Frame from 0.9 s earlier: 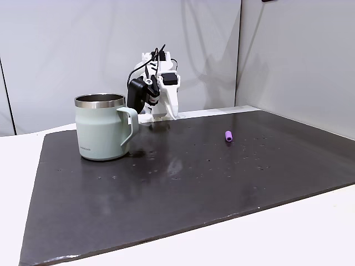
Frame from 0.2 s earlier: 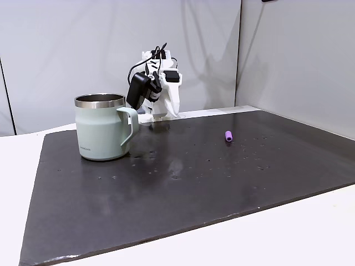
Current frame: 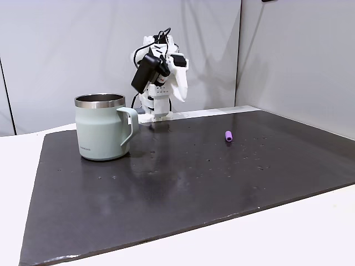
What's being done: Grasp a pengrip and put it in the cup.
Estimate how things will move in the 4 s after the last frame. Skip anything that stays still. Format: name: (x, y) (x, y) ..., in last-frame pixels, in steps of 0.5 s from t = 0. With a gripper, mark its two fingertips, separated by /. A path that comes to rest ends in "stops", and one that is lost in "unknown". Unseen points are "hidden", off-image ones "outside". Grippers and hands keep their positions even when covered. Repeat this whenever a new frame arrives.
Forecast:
purple pen grip: (229, 136) (229, 136) (229, 136) (229, 136) (224, 132) (219, 126) (214, 121) (178, 90) (116, 63)
white robot gripper: (183, 102)/(185, 99) (199, 86)/(203, 88) (210, 104)/(225, 104) (217, 128)/(235, 128) (216, 130)/(231, 130) (213, 126)/(224, 126) (211, 123)/(217, 123) (176, 91)/(178, 92) (115, 62)/(114, 64)

